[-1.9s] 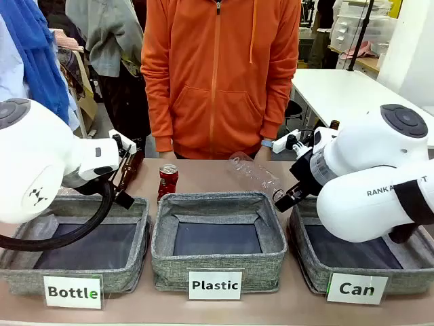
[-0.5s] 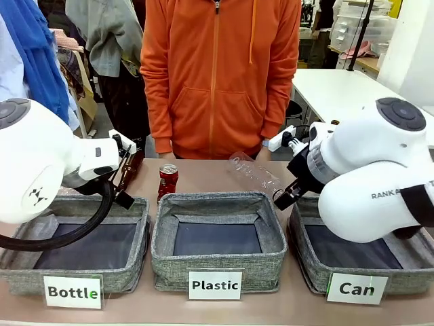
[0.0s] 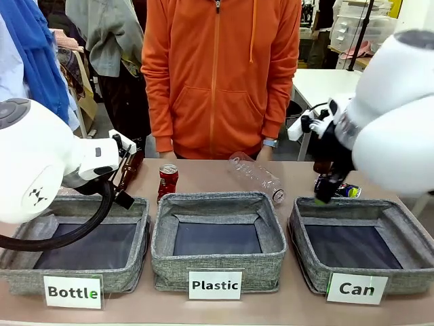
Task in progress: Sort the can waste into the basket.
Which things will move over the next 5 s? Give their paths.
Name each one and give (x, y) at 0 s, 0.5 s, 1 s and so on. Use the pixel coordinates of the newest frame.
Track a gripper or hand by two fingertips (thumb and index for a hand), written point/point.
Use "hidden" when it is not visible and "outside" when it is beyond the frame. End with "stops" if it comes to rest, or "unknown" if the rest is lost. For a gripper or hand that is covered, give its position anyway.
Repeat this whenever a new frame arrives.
brown glass bottle: (131, 168) (131, 168) (131, 168) (131, 168) (131, 168) (131, 168) (142, 156) (150, 128) (141, 147) (128, 178) (115, 210)
hand on the left: (175, 162)/(170, 170) (176, 161)/(170, 170) (177, 161)/(171, 169) (178, 160)/(172, 168) (162, 161)/(151, 168) (147, 161)/(129, 168) (152, 149)/(131, 159) (139, 121)/(139, 138) (142, 120)/(145, 135) (150, 125)/(151, 136) (157, 131)/(156, 138)
robot's left gripper: (130, 206)/(107, 190) (131, 204)/(107, 188) (73, 177)/(58, 157) outside outside outside outside outside outside outside outside
robot's right gripper: (337, 176)/(320, 200) (371, 172)/(358, 194) (399, 176)/(383, 188) outside outside outside (408, 163)/(385, 163) (375, 157)/(352, 170) (386, 161)/(362, 173) (360, 162)/(342, 176) (338, 170)/(326, 184)

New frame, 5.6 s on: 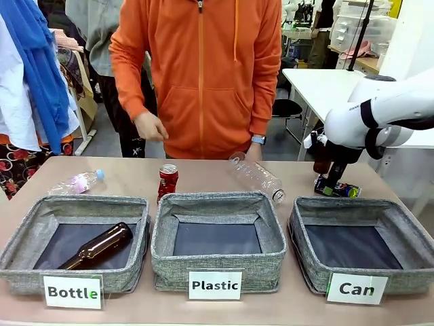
large clear plastic bottle: (256, 177) (256, 177) (256, 177) (256, 177) (256, 177) (256, 177) (256, 177) (252, 158) (246, 136) (234, 185) (227, 213)
dark blue and green can: (337, 188) (337, 188) (337, 188) (337, 188) (341, 181) (349, 170) (356, 158) (378, 175) (404, 198) (396, 207) (395, 230)
hand on the left: (167, 137)/(162, 141) (161, 162)/(155, 170) (157, 164)/(151, 172) (157, 164)/(152, 172) (161, 164)/(155, 172) (167, 164)/(161, 172) (172, 164)/(167, 172) (173, 163)/(168, 171) (173, 162)/(167, 170) (169, 160)/(164, 168) (165, 160)/(161, 167)
hand on the right: (245, 159)/(250, 168) (243, 156)/(247, 164) (241, 155)/(245, 164) (242, 155)/(246, 164) (241, 159)/(251, 168) (240, 166)/(258, 173) (239, 172)/(266, 179) (236, 160)/(255, 170) (232, 143)/(240, 158) (227, 178)/(255, 206) (223, 200)/(256, 225)
robot's right gripper: (335, 179)/(326, 193) (333, 186)/(325, 199) (334, 188)/(326, 201) (333, 191)/(327, 200) (331, 192)/(328, 197) (328, 195)/(327, 195) (338, 173)/(338, 173) (386, 189)/(386, 189) (389, 215)/(389, 216) (384, 208)/(387, 218) (381, 200)/(390, 221)

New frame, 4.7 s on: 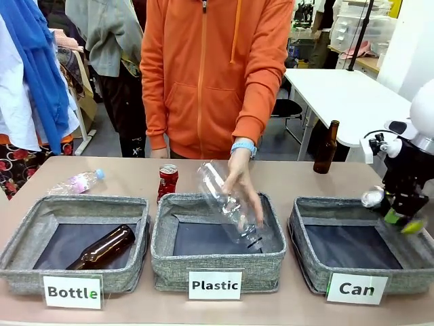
brown glass bottle: (326, 149) (326, 149) (326, 149) (326, 149) (326, 149) (326, 149) (324, 148) (319, 148) (315, 147) (272, 137) (237, 130)
large clear plastic bottle: (229, 204) (220, 223) (217, 232) (216, 237) stops
dark blue and green can: (393, 211) (394, 237) (393, 234) stops
hand on the left: (167, 160)/(163, 167) (165, 160)/(161, 168) (161, 162)/(156, 170) (159, 164)/(154, 171) (159, 164)/(153, 171) (158, 164)/(153, 172) (164, 164)/(158, 171) (173, 163)/(168, 171) (182, 162)/(177, 170) (203, 144)/(202, 153) (221, 125)/(217, 141)
hand on the right: (225, 192)/(260, 225) (225, 199)/(256, 223) (229, 165)/(244, 177) (233, 146)/(238, 151) (237, 150)/(241, 156) (241, 154)/(245, 161) (260, 153)/(260, 162) (288, 150)/(282, 161) (316, 147)/(304, 160) (273, 137)/(261, 143) (238, 125)/(224, 139)
robot's left gripper: outside outside outside outside outside outside outside outside (42, 220)/(64, 209) (59, 192)/(74, 179) (116, 173)/(121, 153)
robot's right gripper: (383, 199)/(392, 222) (380, 198)/(390, 221) (363, 188)/(379, 198) (361, 168)/(364, 147) (357, 166)/(358, 140) stops

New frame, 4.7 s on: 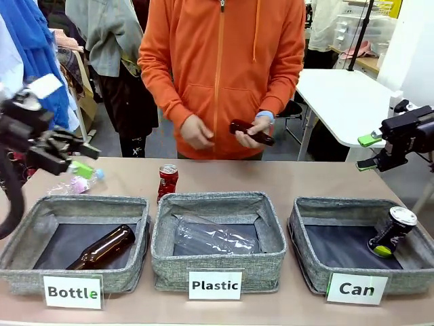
brown glass bottle: (251, 132) (227, 128) (172, 139) (88, 205) (86, 222) (85, 236) (89, 236) stops
hand on the left: (212, 135)/(213, 145) (227, 119)/(220, 139) (186, 128)/(167, 151) (110, 188)/(69, 204) (106, 188)/(78, 201) (115, 166)/(103, 173) (170, 156)/(164, 161) (156, 164)/(151, 171) (160, 162)/(154, 169) (169, 158)/(163, 166) (125, 156)/(112, 162)
hand on the right: (249, 132)/(237, 135) (231, 120)/(216, 142) (256, 158)/(260, 164) (259, 158)/(262, 166) (257, 158)/(261, 165) (254, 158)/(257, 165) (241, 159)/(245, 166) (239, 158)/(243, 165) (241, 158)/(245, 166) (241, 160)/(245, 167) (245, 161)/(250, 168)
robot's left gripper: (88, 175)/(98, 157) (125, 173)/(128, 154) (102, 173)/(112, 157) outside outside outside (7, 144)/(0, 125) (113, 160)/(108, 139) (140, 168)/(139, 149) (145, 176)/(146, 157) (155, 189)/(159, 170)

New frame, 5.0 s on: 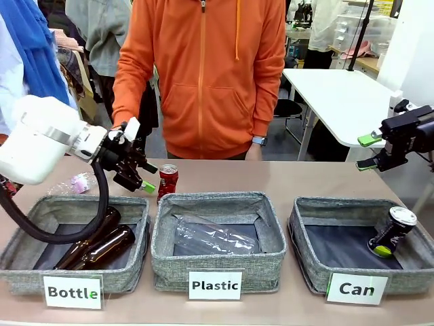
small plastic bottle with blue cap: (76, 185) (80, 182) (95, 174) (156, 148) (218, 161) (238, 206) (233, 222) stops
hand on the left: (125, 156)/(112, 162) (108, 168)/(85, 175) (105, 172)/(77, 181) (157, 138)/(146, 158) (222, 147)/(223, 169) (263, 196)/(257, 207) (247, 166)/(241, 174) (193, 158)/(187, 164) (159, 163)/(153, 170) (162, 163)/(156, 171) (154, 164)/(149, 172)
hand on the right: (245, 161)/(250, 168) (247, 161)/(251, 168) (249, 160)/(253, 168) (250, 161)/(254, 168) (252, 160)/(256, 168) (255, 158)/(259, 166) (252, 159)/(256, 167) (245, 159)/(249, 167) (239, 158)/(243, 165) stops
robot's left gripper: (155, 189)/(159, 170) (121, 169)/(125, 151) outside/(13, 131) outside (18, 162)/(14, 142) (99, 159)/(92, 144) (124, 162)/(122, 145) (69, 168)/(72, 148) (121, 180)/(125, 161) (149, 183)/(151, 166) (155, 190)/(158, 172)

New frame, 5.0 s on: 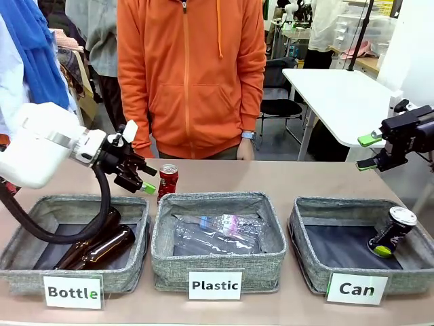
dented red can: (167, 184) (167, 184) (167, 184) (167, 184) (167, 184) (167, 182) (152, 183) (116, 193) (105, 189) (168, 176) (276, 175)
hand on the left: (154, 164)/(149, 172) (157, 164)/(152, 172) (163, 164)/(158, 172) (169, 164)/(163, 172) (173, 164)/(167, 173) (173, 164)/(167, 173) (173, 164)/(167, 173) (172, 164)/(167, 173) (172, 164)/(167, 173) outside outside
hand on the right: (237, 158)/(241, 165) (237, 158)/(241, 166) (242, 160)/(246, 167) (247, 161)/(251, 169) (251, 163)/(255, 170) (252, 163)/(256, 170) (252, 163)/(256, 170) (252, 163)/(256, 170) (253, 163)/(257, 170) (254, 162)/(258, 170) outside
robot's left gripper: (155, 190)/(158, 172) (165, 190)/(167, 174) (168, 189)/(169, 173) (171, 190)/(171, 175) (177, 190)/(177, 179) (179, 187)/(179, 183) (171, 164)/(171, 160) (128, 179)/(132, 173) (119, 192)/(124, 185) (162, 183)/(166, 175) (317, 163)/(315, 155)
robot's right gripper: (358, 167)/(359, 142) (358, 167)/(359, 142) (358, 167)/(359, 142) (358, 167)/(359, 142) (358, 167)/(359, 142) (358, 167)/(359, 142) (358, 167)/(359, 142) (358, 167)/(359, 142) (358, 167)/(359, 142) (363, 171)/(363, 147) outside

